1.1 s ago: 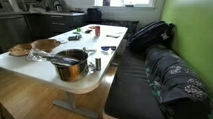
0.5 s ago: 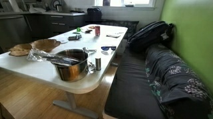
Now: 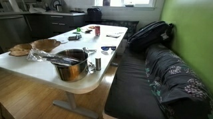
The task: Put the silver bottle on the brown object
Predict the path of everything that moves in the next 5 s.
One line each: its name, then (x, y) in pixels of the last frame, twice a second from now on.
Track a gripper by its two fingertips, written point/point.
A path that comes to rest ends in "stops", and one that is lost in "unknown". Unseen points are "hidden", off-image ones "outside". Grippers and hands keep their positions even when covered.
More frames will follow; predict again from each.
gripper: outside outside outside outside (32, 9)/(35, 13) (78, 20)/(75, 21) (85, 62)/(86, 54) (87, 62)/(88, 54) (96, 55)/(97, 46) (99, 62)/(99, 52) (99, 65)/(99, 58)

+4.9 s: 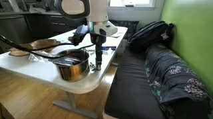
silver bottle: (98, 64) (99, 62) (103, 50) (78, 40) (53, 29) (52, 30) (40, 30) (37, 33) (36, 36) (40, 41) (44, 44)
gripper: (100, 64)/(99, 56) (99, 64)/(99, 60) (103, 51)/(103, 47) (85, 27)/(84, 25) (55, 29)/(53, 27) (54, 30)/(51, 28) (41, 30)/(39, 29) (41, 30)/(38, 29) (36, 36)/(34, 35) (42, 40)/(40, 39) (46, 44)/(43, 43)

